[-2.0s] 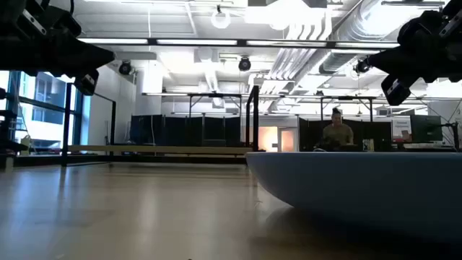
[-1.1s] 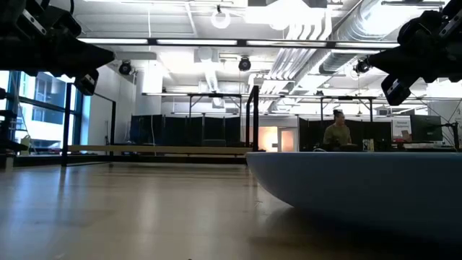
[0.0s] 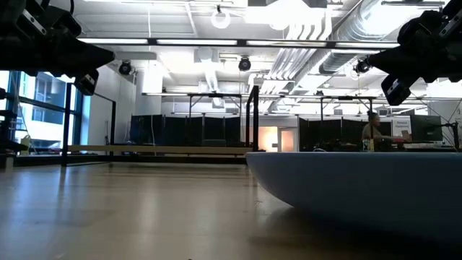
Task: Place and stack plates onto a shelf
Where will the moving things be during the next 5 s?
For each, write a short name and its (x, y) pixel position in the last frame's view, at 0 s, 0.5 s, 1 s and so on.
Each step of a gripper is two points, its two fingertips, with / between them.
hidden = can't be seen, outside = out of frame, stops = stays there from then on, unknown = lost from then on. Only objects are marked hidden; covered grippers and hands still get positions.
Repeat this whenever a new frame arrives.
robot's right gripper: (370, 61)/(370, 61) (370, 61)/(370, 61) (370, 61)/(370, 61) (370, 61)/(370, 61) (370, 61)/(370, 61) (370, 61)/(370, 61) (370, 61)/(370, 61) (370, 61)/(370, 61) (365, 18)/(365, 18) (337, 50)/(340, 56) (391, 119)/(416, 126)

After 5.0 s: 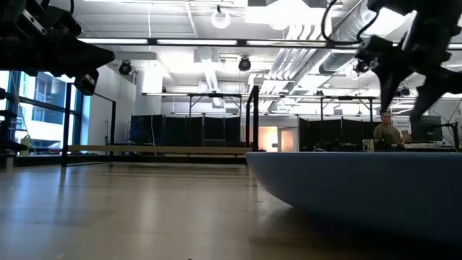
dark green plate: hidden hidden hidden hidden (404, 131) (354, 64) (260, 50) (194, 78) (198, 124) (208, 132) (208, 133)
robot's right gripper: (387, 116)/(412, 124) (393, 149)/(415, 151) (399, 165)/(413, 163) (404, 173)/(408, 170) (380, 117)/(380, 117) (360, 23)/(360, 23) outside (208, 84)/(208, 84) (218, 131)/(218, 131) (222, 134)/(222, 134) (224, 133)/(223, 133)

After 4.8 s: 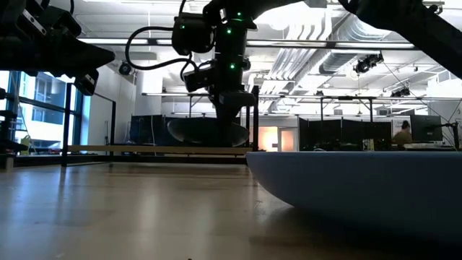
robot's right gripper: (223, 134)/(223, 134) (224, 133)/(221, 129) (214, 50)/(211, 59) (349, 46)/(338, 56) (334, 96)/(327, 94) (322, 147)/(314, 145) (332, 154)/(325, 153) (326, 144)/(319, 140) (323, 154)/(316, 151) (318, 162)/(311, 158) (317, 162)/(310, 159)

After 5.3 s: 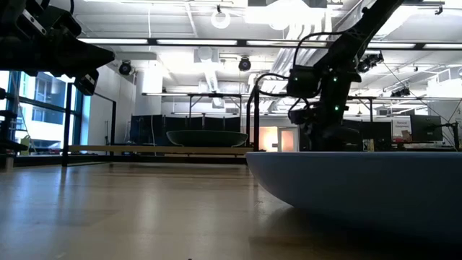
cream plate: hidden hidden (322, 106) (256, 67) (190, 44) (196, 112) (210, 122) (209, 127) (208, 132) stops
robot's right gripper: (318, 169)/(313, 166) (327, 166)/(327, 166) (327, 111)/(327, 111) (264, 26)/(264, 26) (195, 46)/(195, 46) (204, 112)/(204, 112) (209, 117)/(209, 117) (208, 117)/(208, 116) (208, 104)/(206, 102) (243, 4)/(235, 21) outside/(272, 15)

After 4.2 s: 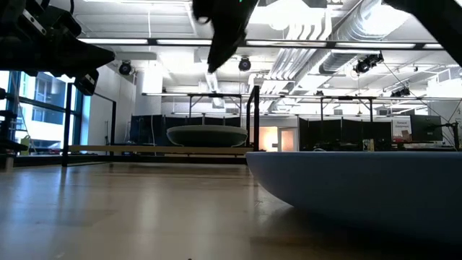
robot's left gripper: (115, 57)/(115, 57) (115, 57)/(115, 56) (115, 56)/(115, 56) (116, 48)/(116, 48) (127, 5)/(127, 5) outside (152, 1)/outside outside outside (153, 5)/outside outside
robot's right gripper: (212, 61)/(212, 69) outside/(253, 6) (297, 15)/(294, 35) (314, 16)/(316, 42) (308, 11)/(310, 36) (309, 12)/(308, 35) (323, 49)/(329, 67) (377, 136)/(395, 148) (360, 156)/(381, 165) (362, 167)/(373, 172) (339, 133)/(339, 133)

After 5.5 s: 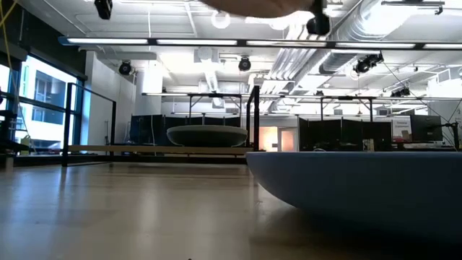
pink plate: (256, 1) (225, 62) (207, 104) (209, 117) (208, 129) stops
robot's right gripper: (274, 11)/(274, 11) (223, 50)/(223, 50) (235, 93)/(235, 93) (230, 99)/(230, 99) (226, 99)/(232, 102) (246, 63)/(252, 71) (275, 18)/(277, 35) outside/(278, 18) (354, 31)/(355, 61) (452, 144)/(453, 164) (435, 177)/(436, 181)

